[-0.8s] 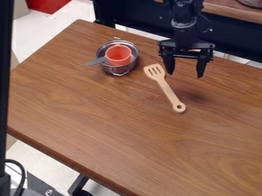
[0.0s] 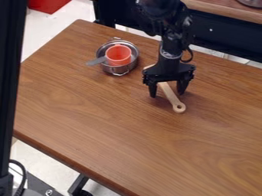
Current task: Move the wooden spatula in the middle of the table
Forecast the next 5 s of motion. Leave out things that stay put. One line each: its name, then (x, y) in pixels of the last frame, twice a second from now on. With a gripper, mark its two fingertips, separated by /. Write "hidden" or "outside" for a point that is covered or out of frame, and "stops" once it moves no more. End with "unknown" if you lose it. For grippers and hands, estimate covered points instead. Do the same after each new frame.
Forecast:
wooden slotted spatula: (164, 86) (164, 86) (164, 86) (164, 86) (164, 86) (170, 84) (165, 84) (170, 88) (166, 93) (148, 102) (141, 113)
black robot gripper: (153, 97)/(181, 94) (154, 96)/(181, 93) (154, 95)/(181, 91) (156, 94)/(182, 91) (161, 95)/(183, 92) (166, 96)/(179, 95) (157, 93)/(168, 97) (159, 94)/(167, 99) (153, 94)/(157, 101) (135, 98)/(133, 105) (129, 104)/(123, 110)

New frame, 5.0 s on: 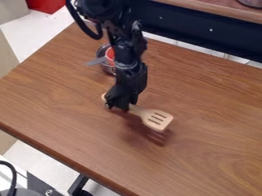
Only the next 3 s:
wooden slotted spatula: (141, 113) (137, 120) (139, 124) (140, 126) stops
black robot gripper: (129, 104)/(123, 110) (128, 110)/(119, 118) (138, 110)/(121, 125) (144, 98)/(127, 116) (144, 79)/(141, 98) (138, 64)/(150, 83) (118, 57)/(135, 71)

